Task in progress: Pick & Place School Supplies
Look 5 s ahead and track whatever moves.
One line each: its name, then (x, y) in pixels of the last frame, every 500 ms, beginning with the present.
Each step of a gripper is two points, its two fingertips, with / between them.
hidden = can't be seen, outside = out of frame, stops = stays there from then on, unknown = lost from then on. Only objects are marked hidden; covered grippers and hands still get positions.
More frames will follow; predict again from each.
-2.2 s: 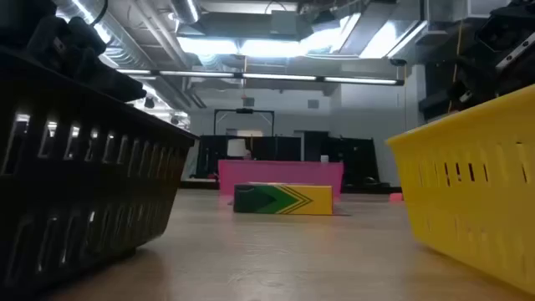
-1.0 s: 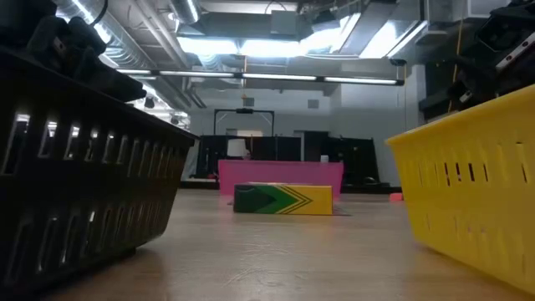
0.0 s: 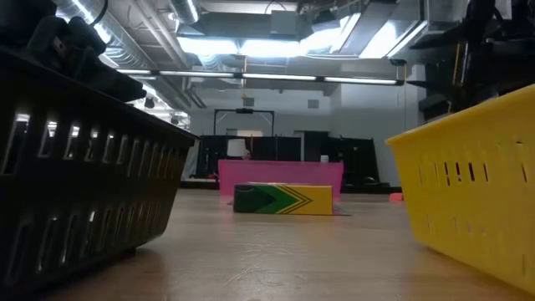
robot's left gripper: (147, 97)/(144, 91) (153, 54)/(151, 43) outside (128, 50)/(133, 46) (133, 99)/(140, 96) (154, 128)/(169, 122) (156, 153)/(175, 148) (157, 153)/(176, 149) (142, 154)/(162, 151) (151, 160)/(170, 157) (157, 166)/(171, 166)
robot's right gripper: (411, 43)/(408, 76) outside/(403, 4) outside outside outside/(396, 1) outside outside outside outside outside outside

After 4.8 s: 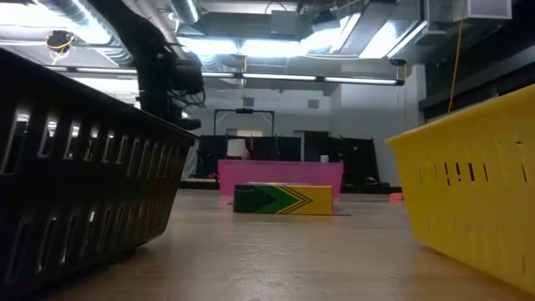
small clear plastic package: hidden hidden hidden (199, 149) (242, 125) (242, 144) (242, 165) hidden hidden hidden hidden
robot's left gripper: (153, 162)/(169, 163) (155, 167)/(167, 168) (163, 164)/(168, 165) (198, 137)/(203, 137) (246, 123)/(251, 119) (244, 150)/(252, 146) (237, 151)/(252, 143) (242, 117)/(253, 105) (195, 144)/(209, 137) (203, 151)/(221, 135) (207, 118)/(222, 103)
robot's right gripper: outside outside outside outside outside outside outside outside outside/(415, 29) (385, 5)/(402, 36) (326, 32)/(345, 70)

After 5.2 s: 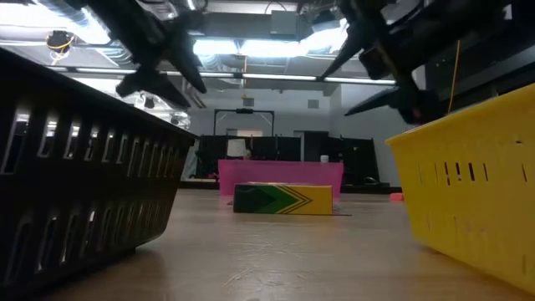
yellow and green crayon box: (289, 196) (289, 196) (289, 196) (289, 196) (289, 196) (289, 196) (289, 195) (288, 192) (299, 185) (329, 171) (329, 171)
robot's left gripper: (189, 107)/(204, 94) (171, 104)/(185, 94) (169, 105)/(184, 95) (170, 104)/(185, 94) (171, 104)/(185, 94) (176, 101)/(190, 89) (176, 101)/(190, 89) (176, 101)/(190, 89) (177, 100)/(190, 88) (178, 99)/(191, 85) (194, 111)/(207, 97)
robot's right gripper: (321, 76)/(343, 111) (292, 118)/(313, 147) (289, 136)/(306, 158) (294, 154)/(313, 174) (310, 169)/(326, 182) (314, 172)/(329, 185) (313, 172)/(328, 184) (316, 190)/(333, 201) (337, 193)/(354, 203) (349, 188)/(366, 196) (365, 168)/(381, 174)

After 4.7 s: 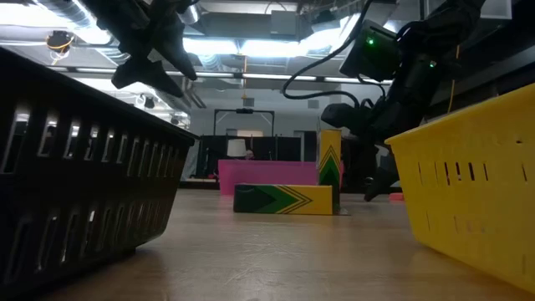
yellow and green crayon box: (329, 171) (329, 171) (329, 171) (329, 171) (329, 171) (329, 171) (327, 168) (325, 165) (339, 137) (311, 145) (297, 166)
robot's left gripper: (183, 97)/(196, 83) (212, 117)/(226, 102) (253, 123)/(275, 110) (285, 127)/(314, 110) (298, 129)/(328, 110) (300, 138)/(319, 127) (310, 132)/(314, 130) (326, 119)/(326, 119) (332, 97)/(332, 97) (303, 111)/(303, 111) (293, 137)/(293, 137)
robot's right gripper: (349, 188)/(366, 196) (378, 152)/(394, 158) (398, 120)/(411, 127) (404, 97)/(414, 106) (404, 94)/(413, 103) (402, 91)/(411, 101) (402, 90)/(411, 100) (402, 89)/(411, 99) (403, 82)/(412, 93) (403, 83)/(412, 93) (399, 81)/(408, 91)

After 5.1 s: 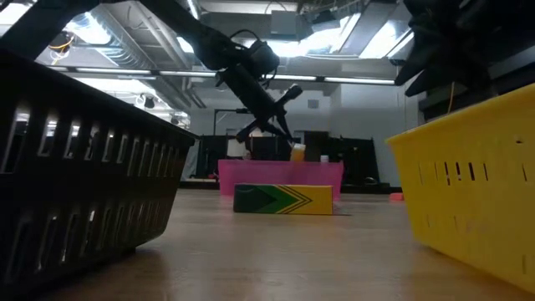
robot's left gripper: (291, 139)/(291, 139) (282, 142)/(282, 142) (276, 150)/(276, 150) (265, 156)/(271, 155) (280, 128)/(291, 124) (283, 128)/(289, 126) (273, 126)/(281, 122) (223, 94)/(231, 93) (199, 67)/(207, 67) (189, 47)/(197, 46) (190, 41)/(198, 40)
robot's right gripper: (398, 79)/(407, 90) (396, 77)/(405, 89) (396, 77)/(405, 89) (395, 76)/(404, 88) (394, 72)/(403, 84) (392, 71)/(402, 83) (356, 39)/(364, 55) (320, 104)/(329, 114) (305, 134)/(312, 137) (297, 148)/(302, 151) (294, 160)/(296, 160)

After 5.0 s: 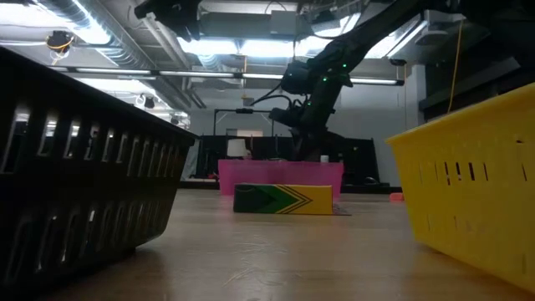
robot's left gripper: (190, 41)/(198, 40) (185, 30)/(192, 28) (183, 23)/(190, 20) (169, 43)/(176, 41) (158, 93)/(160, 87) (175, 126)/(181, 114) (203, 138)/(210, 125) (233, 164)/(242, 153) (224, 177)/(232, 171) (220, 184)/(228, 179) (222, 186)/(236, 177)
robot's right gripper: (294, 160)/(296, 160) (294, 167)/(294, 167) (284, 167)/(284, 167) (263, 98)/(264, 99) (341, 90)/(345, 98) (342, 115)/(353, 131) (328, 108)/(339, 123) (359, 23)/(368, 44) outside/(397, 20) outside/(408, 5) outside/(408, 8)

